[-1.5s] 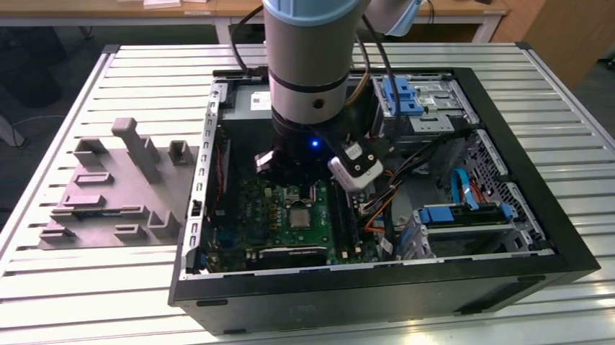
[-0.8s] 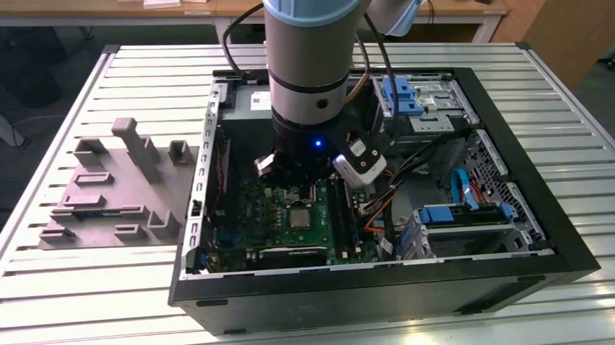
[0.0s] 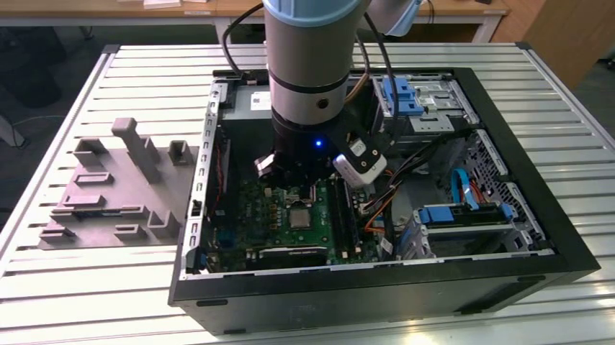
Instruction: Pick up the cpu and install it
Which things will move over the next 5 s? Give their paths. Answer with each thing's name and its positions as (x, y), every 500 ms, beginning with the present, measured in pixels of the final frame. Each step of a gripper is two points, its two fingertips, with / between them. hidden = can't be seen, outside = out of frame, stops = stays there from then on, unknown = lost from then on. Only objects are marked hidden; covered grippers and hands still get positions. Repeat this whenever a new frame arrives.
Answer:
gripper: (308, 198)/(308, 198) (308, 198)/(308, 198) (311, 198)/(310, 198) (314, 199)/(314, 199) (314, 199)/(313, 200) (313, 196)/(313, 196) (313, 192)/(312, 193) (312, 194)/(311, 195) (314, 193)/(314, 193) (321, 189)/(321, 189) (328, 187)/(328, 187)

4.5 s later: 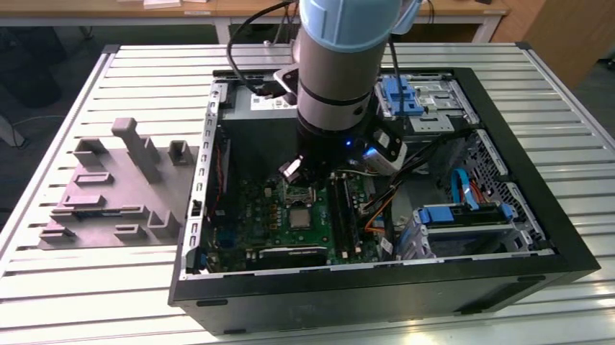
gripper: (321, 189)/(321, 189) (328, 187)/(328, 187) (330, 184)/(330, 184) (329, 184)/(329, 184) (330, 185)/(330, 185) (330, 184)/(329, 184) (330, 178)/(329, 178) (329, 175)/(329, 176) stops

